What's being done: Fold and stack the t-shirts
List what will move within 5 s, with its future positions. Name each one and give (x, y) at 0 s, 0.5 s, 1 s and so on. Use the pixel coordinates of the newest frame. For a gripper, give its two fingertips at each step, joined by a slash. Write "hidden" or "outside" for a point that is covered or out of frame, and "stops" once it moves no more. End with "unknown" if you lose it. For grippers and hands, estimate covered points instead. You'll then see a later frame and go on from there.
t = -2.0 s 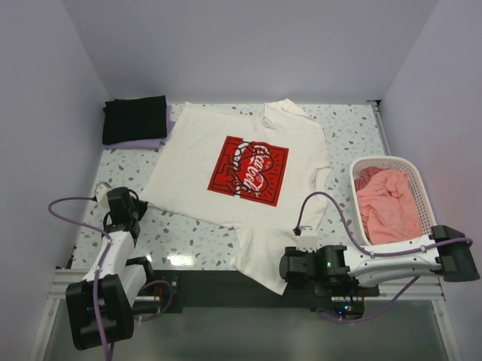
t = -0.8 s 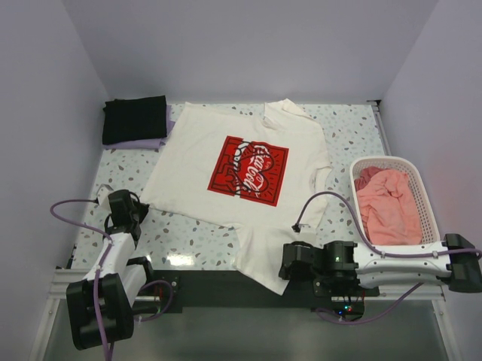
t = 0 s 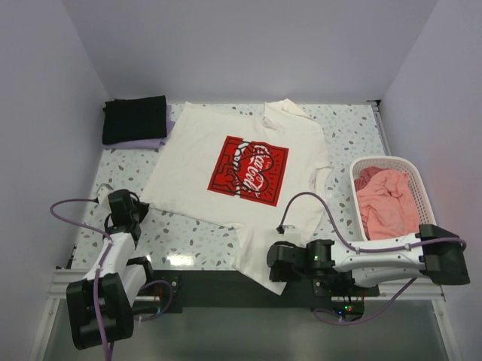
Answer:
white t-shirt with red Coca-Cola print: (246, 178) (246, 178) (246, 178) (246, 178) (246, 178) (246, 179) (246, 182) (246, 178) (244, 168) (244, 164) (244, 163)
robot's left gripper: (144, 204)/(144, 204) (144, 204)/(144, 204) (144, 204)/(144, 204) (144, 204)/(144, 204) (144, 204)/(144, 204) (143, 205)/(143, 205) (138, 206)/(138, 206) (146, 187)/(146, 187) (151, 163)/(151, 163) (157, 152)/(157, 152) (161, 146)/(161, 146)
robot's right gripper: (271, 277)/(280, 276) (263, 274)/(279, 267) (269, 280)/(272, 278) (271, 280)/(280, 275) (266, 289)/(273, 284) (280, 284)/(280, 284) (285, 290)/(285, 290) (282, 234)/(282, 234) (292, 194)/(292, 194) (301, 182)/(301, 182) (305, 174)/(305, 174)

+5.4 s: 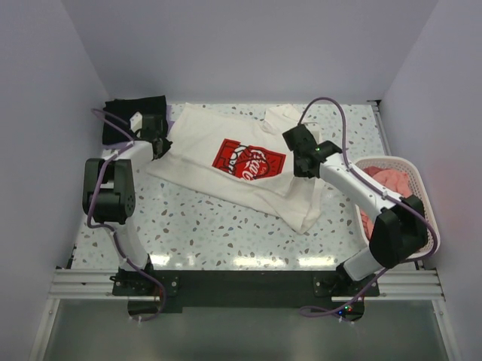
robot's left gripper: (165, 148)/(165, 148) (166, 148)/(166, 147) (165, 148)/(165, 148) (165, 148)/(165, 148) (164, 148)/(164, 148) (166, 142)/(166, 142) (164, 146)/(170, 140) (153, 164)/(163, 152) (151, 182)/(159, 170) (153, 178)/(157, 171) (155, 176)/(156, 173)
robot's right gripper: (307, 172)/(307, 172) (304, 159)/(304, 159) (309, 163)/(309, 163) (313, 165)/(313, 165) (315, 168)/(315, 168) (313, 168)/(313, 168) (311, 161)/(312, 161) (301, 159)/(318, 161) (294, 192)/(310, 198) (299, 207)/(312, 215) (303, 211)/(311, 216)

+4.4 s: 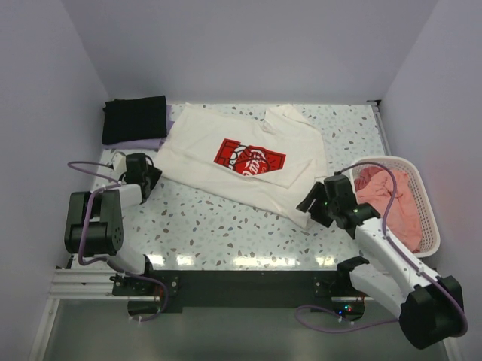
white t-shirt with red Coca-Cola print: (244, 161) (244, 161) (244, 161) (244, 161) (245, 161) (246, 161) (246, 161) (246, 161) (246, 161) (245, 164) (241, 178)
robot's left gripper: (153, 178)/(158, 171) (155, 176)/(157, 173) (156, 174)/(156, 174) (155, 174)/(155, 174) (154, 174)/(154, 174) (154, 175)/(156, 172) (153, 180)/(158, 171) (155, 176)/(158, 172) (156, 174)/(157, 174) (152, 178)/(152, 178) (141, 206)/(141, 206)
robot's right gripper: (298, 207)/(311, 216) (303, 211)/(312, 217) (305, 209)/(306, 209) (314, 201)/(314, 201) (313, 203)/(326, 207) (304, 207)/(318, 215) (298, 214)/(309, 224) (301, 214)/(311, 225) (309, 217)/(317, 225) (318, 211)/(318, 211) (323, 222)/(323, 222)

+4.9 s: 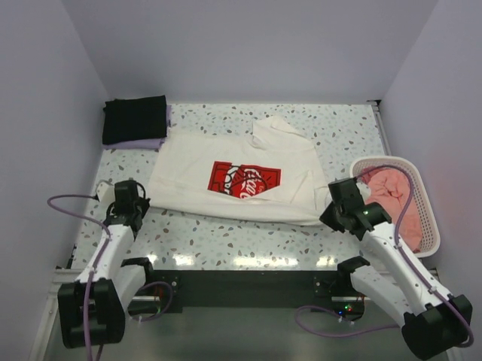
white t-shirt with red Coca-Cola print: (241, 176) (240, 190) stops
robot's left gripper: (142, 203)/(142, 203) (135, 224)/(139, 213) (142, 189)/(152, 179) (155, 180)/(169, 174) (154, 178)/(169, 174) (154, 177)/(169, 173) (155, 178)/(170, 173) (159, 178)/(174, 171) (160, 144)/(169, 139) (165, 138)/(173, 133) (161, 140)/(168, 135)
robot's right gripper: (323, 220)/(323, 220) (317, 237)/(329, 245) (302, 217)/(318, 224) (282, 207)/(292, 211) (280, 209)/(289, 212) (281, 205)/(281, 205) (273, 194)/(273, 194) (268, 183)/(276, 187) (275, 165)/(284, 169) (277, 158)/(286, 162) (280, 158)/(288, 163)

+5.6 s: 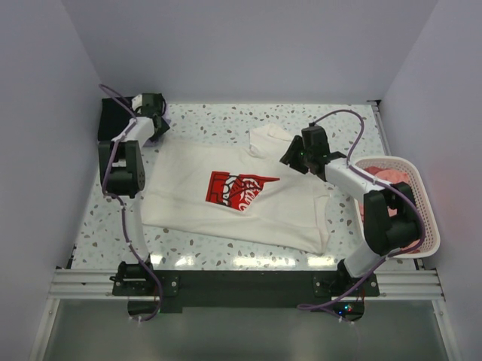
robot's left gripper: (157, 136)/(164, 131) (161, 136)/(167, 133) (163, 137)/(168, 134) (166, 139)/(167, 138) (168, 139)/(168, 139) stops
robot's right gripper: (281, 160)/(290, 165) (280, 160)/(289, 165) (282, 159)/(291, 164) (283, 159)/(292, 164) (303, 143)/(311, 148) (300, 134)/(309, 138) (265, 130)/(274, 130) (269, 129)/(277, 129) (270, 132)/(274, 131) (281, 130)/(281, 130) (271, 129)/(277, 129)

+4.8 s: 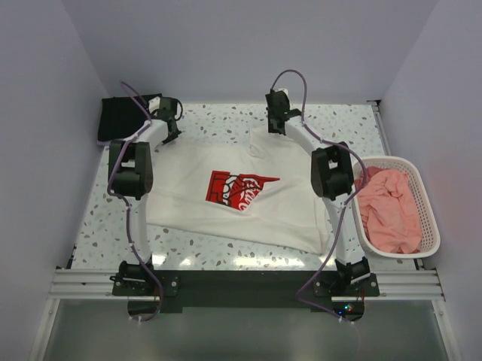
white t-shirt with red Coca-Cola print: (240, 190) (240, 190) (240, 190) (240, 190) (240, 189) (241, 185) (240, 176) (239, 179) (236, 188) (235, 190) (234, 192)
robot's left gripper: (170, 138)/(170, 138) (170, 138)/(170, 138) (171, 138)/(171, 138) (171, 138)/(171, 138) (171, 138)/(171, 138) (169, 135)/(169, 135) (169, 119)/(169, 119) (165, 131)/(165, 131) (159, 134)/(159, 134) (157, 144)/(157, 144) (154, 150)/(154, 150)
robot's right gripper: (274, 129)/(279, 128) (269, 130)/(277, 130) (270, 131)/(273, 131) (278, 129)/(280, 129) (286, 123)/(286, 123) (304, 110)/(304, 110) (311, 106)/(311, 106) (321, 127)/(321, 127) (313, 159)/(313, 159) (318, 174)/(318, 174) (318, 184)/(318, 184)

